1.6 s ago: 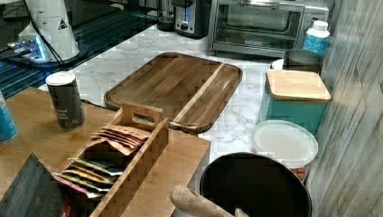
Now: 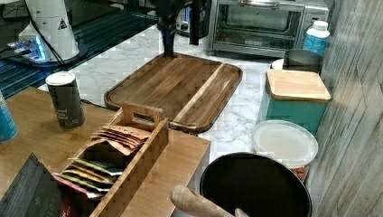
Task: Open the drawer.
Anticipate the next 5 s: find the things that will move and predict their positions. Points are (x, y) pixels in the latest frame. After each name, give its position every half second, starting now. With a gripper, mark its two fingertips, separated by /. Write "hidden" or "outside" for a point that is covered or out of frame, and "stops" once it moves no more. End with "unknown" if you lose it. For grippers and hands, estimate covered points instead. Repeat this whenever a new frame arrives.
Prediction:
wooden drawer with black handle: (105, 152) (105, 152) (105, 152) (105, 152) (105, 152) (105, 152) (105, 152) (117, 141) (136, 120) (150, 106) (150, 106)
robot gripper: (169, 57)/(194, 44) (137, 84)/(164, 69) (122, 102)/(150, 86) (132, 107)/(156, 92) (132, 116)/(156, 100) (132, 124)/(156, 109) (132, 133)/(156, 117) (142, 124)/(166, 109) (159, 107)/(182, 94) (171, 92)/(192, 80) (171, 92)/(192, 80)

